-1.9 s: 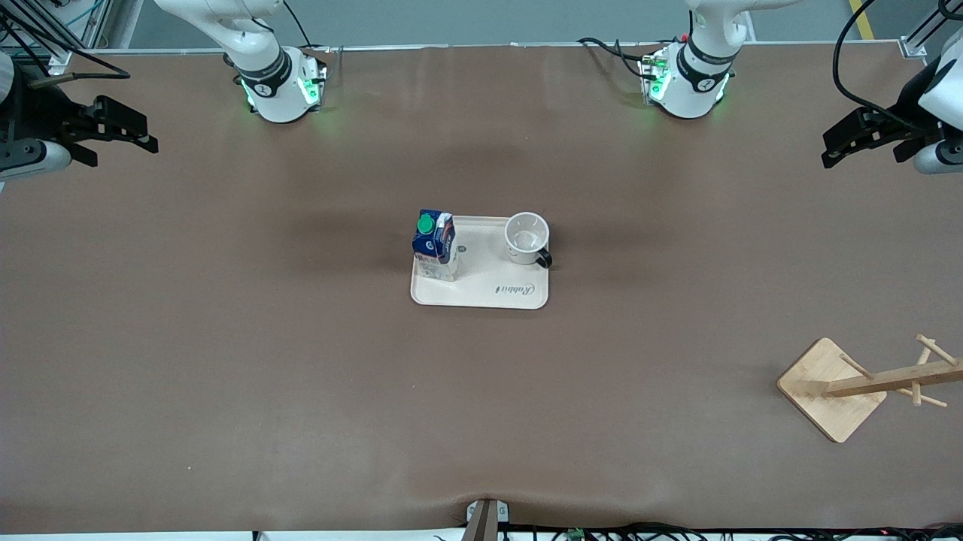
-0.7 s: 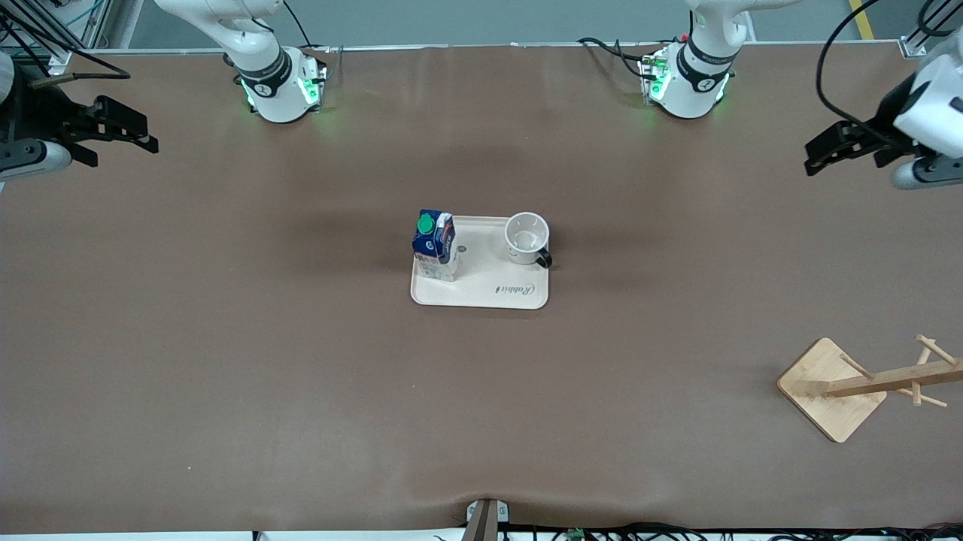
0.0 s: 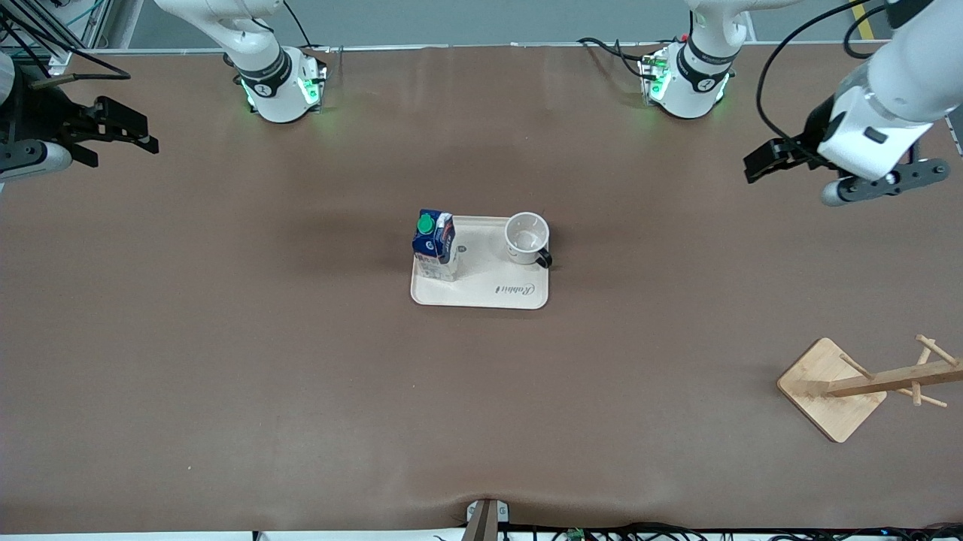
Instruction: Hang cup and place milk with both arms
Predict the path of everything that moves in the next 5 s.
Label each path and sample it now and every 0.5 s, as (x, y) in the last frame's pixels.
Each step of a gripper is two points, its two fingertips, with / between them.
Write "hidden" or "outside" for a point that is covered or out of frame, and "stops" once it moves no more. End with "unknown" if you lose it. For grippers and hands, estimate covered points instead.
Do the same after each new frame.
white smiley mug: (528, 239) (528, 239) (528, 239) (528, 239) (528, 239) (528, 239) (528, 239) (525, 240) (536, 251) (580, 266) (662, 267)
robot's left gripper: (748, 178)/(804, 166) (698, 183)/(751, 168) (642, 193)/(690, 174) (596, 206)/(637, 183) (555, 214)/(590, 190) (534, 218)/(561, 197) (530, 226)/(549, 209) (531, 227)/(540, 219) (533, 236)/(535, 234) (598, 248)/(600, 246) (683, 252)/(687, 250)
robot's right gripper: (99, 161)/(155, 148) (99, 161)/(155, 148) (99, 161)/(155, 148) (100, 161)/(156, 149) (102, 163)/(157, 150) (112, 168)/(166, 156) (124, 177)/(176, 165) (137, 187)/(187, 174) (158, 197)/(208, 181) (264, 229)/(313, 229) (362, 231)/(408, 236)

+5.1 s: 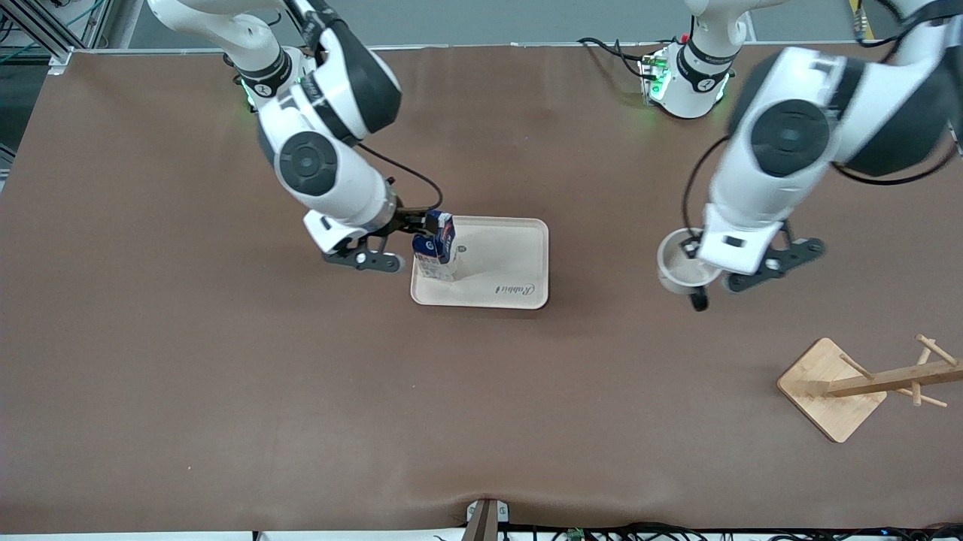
blue and white milk carton: (435, 245) (435, 245) (435, 245) (436, 245) (430, 244) (326, 254) (262, 258) (224, 258) (218, 256) stops
white smiley mug: (688, 264) (772, 258) (846, 256) (870, 268) (889, 273) (904, 283) (910, 290) (913, 295) (923, 304) (921, 323) (907, 341)
robot's left gripper: (711, 251)/(715, 249) (797, 250)/(802, 249) (883, 254)/(888, 254) (903, 268)/(908, 268) (922, 277)/(927, 278) (942, 285)/(947, 286) (944, 298)/(949, 299) (948, 300)/(953, 301) (961, 308)/outside outside (947, 329)/outside
robot's right gripper: (381, 225)/(426, 231) (397, 223)/(440, 229) (407, 220)/(449, 227) (415, 222)/(446, 227) (413, 220)/(435, 224) (312, 220)/(337, 225) (185, 241)/(209, 244) (179, 245)/(201, 246) (182, 239)/(203, 240) (176, 237)/(216, 239) (153, 256)/(197, 258)

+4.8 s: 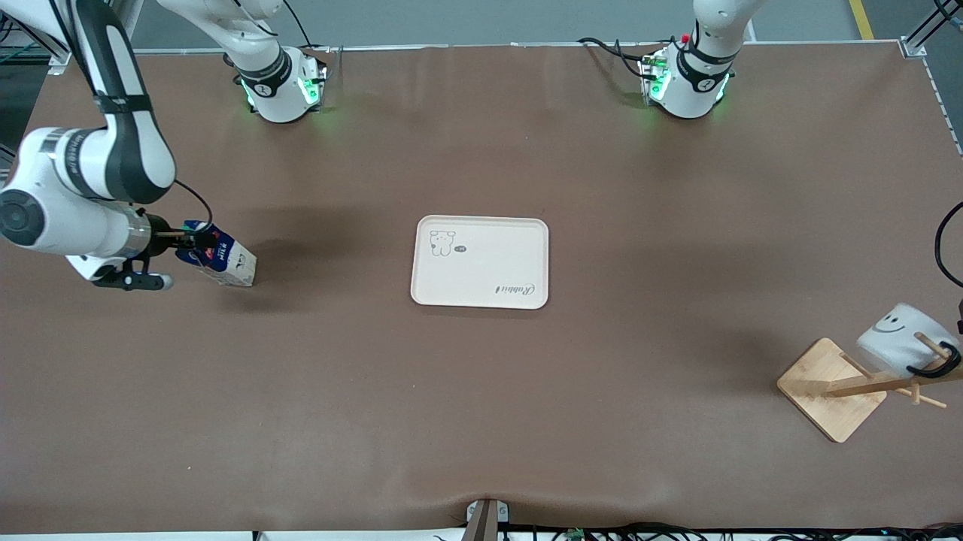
white smiley mug: (907, 341) (907, 341) (900, 361) (900, 358) (901, 356) (904, 347) (903, 351) stops
robot's left gripper: outside (935, 309)/outside (908, 277)/outside (899, 251)/outside (881, 225)/(956, 222) (861, 190)/(931, 186) (837, 179)/(903, 177) (825, 177)/(891, 176) (822, 176)/(887, 176) (832, 176)/(898, 175) (830, 179)/(896, 176)
robot's right gripper: (170, 240)/(212, 243) (98, 255)/(152, 255) (68, 180)/(133, 180) (82, 174)/(144, 172) (77, 175)/(137, 172) stops

